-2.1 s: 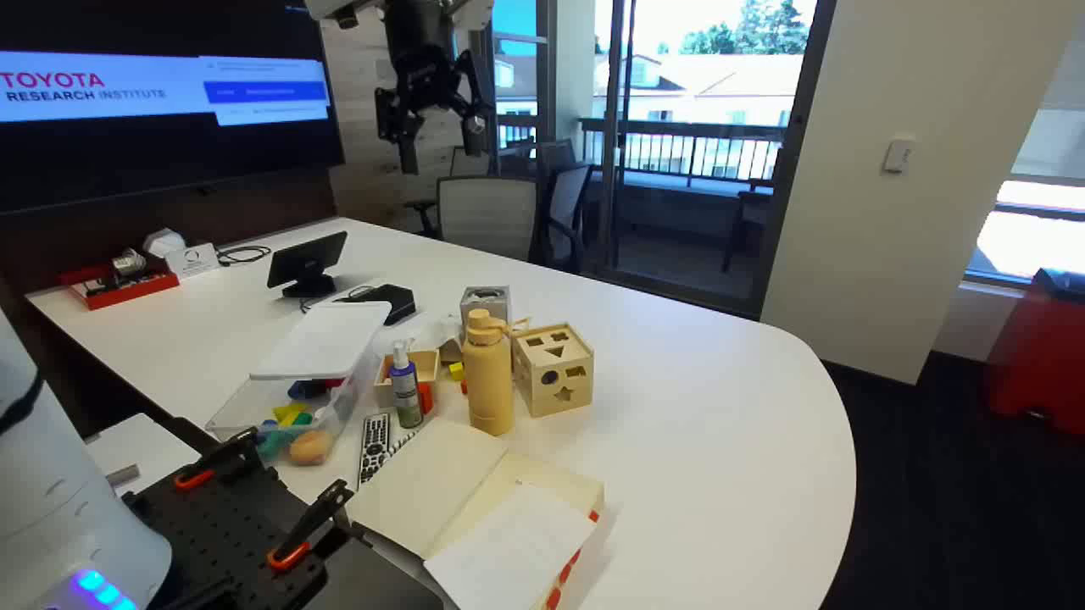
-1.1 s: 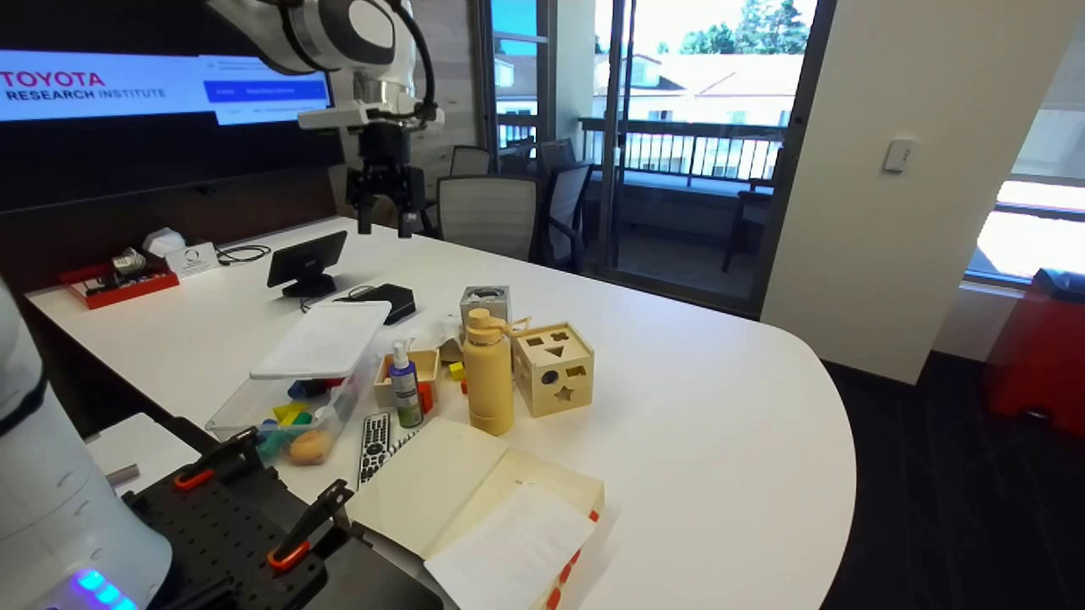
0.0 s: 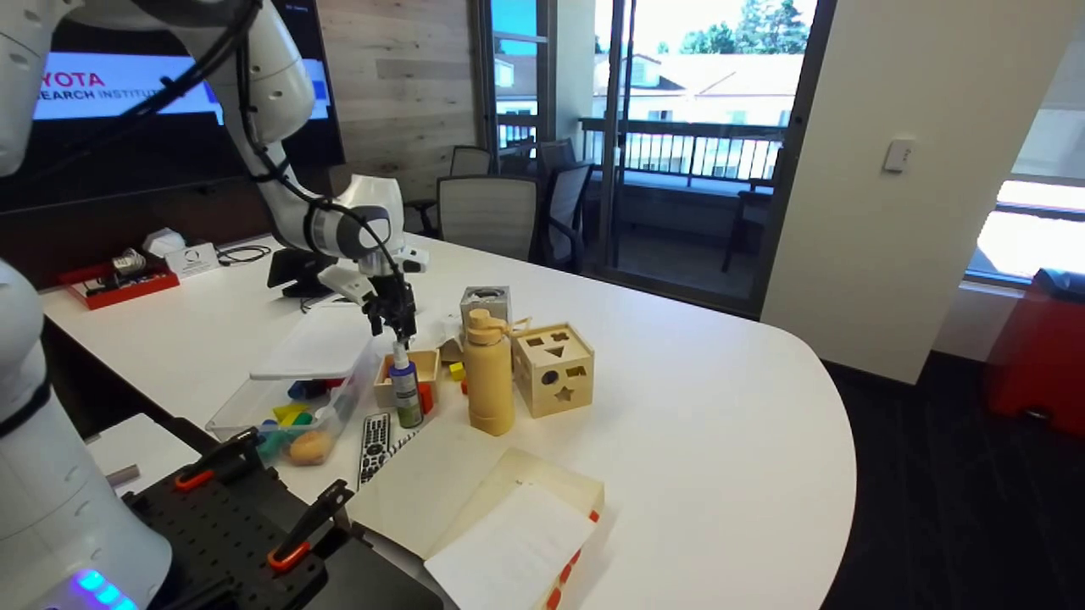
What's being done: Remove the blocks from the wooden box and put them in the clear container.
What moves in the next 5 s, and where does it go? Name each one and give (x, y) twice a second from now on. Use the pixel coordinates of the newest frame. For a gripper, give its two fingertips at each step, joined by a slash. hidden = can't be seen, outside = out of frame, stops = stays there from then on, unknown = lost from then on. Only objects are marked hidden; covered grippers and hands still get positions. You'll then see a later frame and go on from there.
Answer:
gripper: (404, 348)/(379, 333) (406, 357)/(384, 340) (414, 361)/(392, 344) (424, 377)/(403, 359) (416, 385)/(396, 367) (416, 380)/(397, 362) (417, 372)/(397, 355) (413, 379)/(393, 362) (409, 384)/(395, 372) (412, 383)/(398, 371) (420, 363)/(406, 351)

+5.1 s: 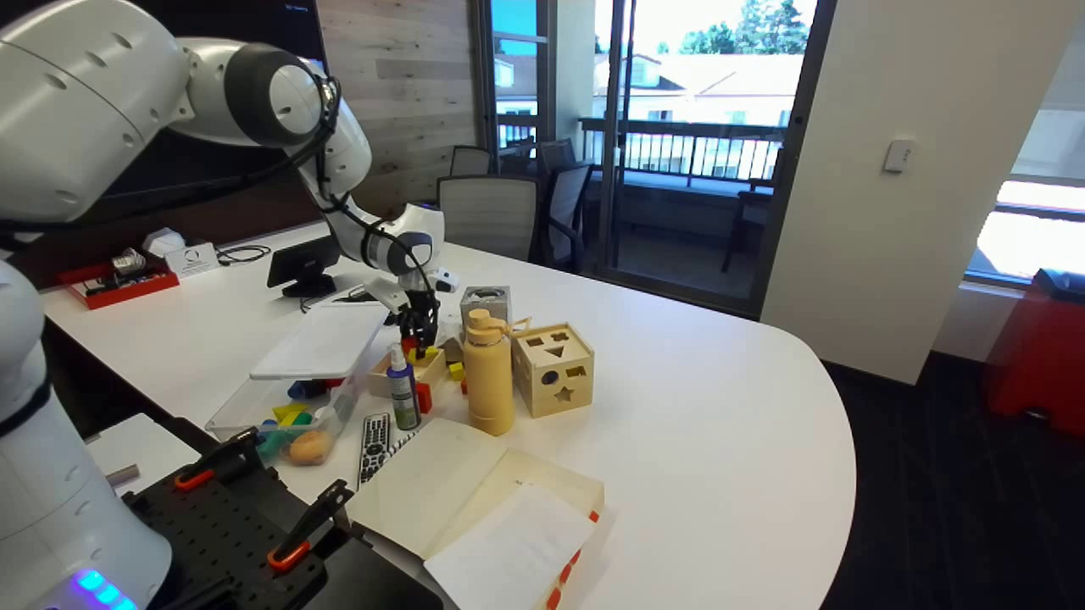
red block: (410, 346) (387, 332) (353, 327) (317, 351) (290, 375) (280, 393) (280, 417) stops
yellow block: (422, 356) (399, 343) (366, 339) (328, 366) (300, 393) (287, 410) (283, 432) (276, 444) stops
gripper: (420, 357)/(406, 345) (405, 345)/(390, 334) (365, 342)/(350, 329) (333, 365)/(314, 350) (299, 397)/(277, 379) (300, 402)/(278, 383) (310, 401)/(279, 377) (332, 385)/(299, 364) (358, 352)/(317, 342) (372, 321)/(331, 318) (380, 302)/(338, 300)

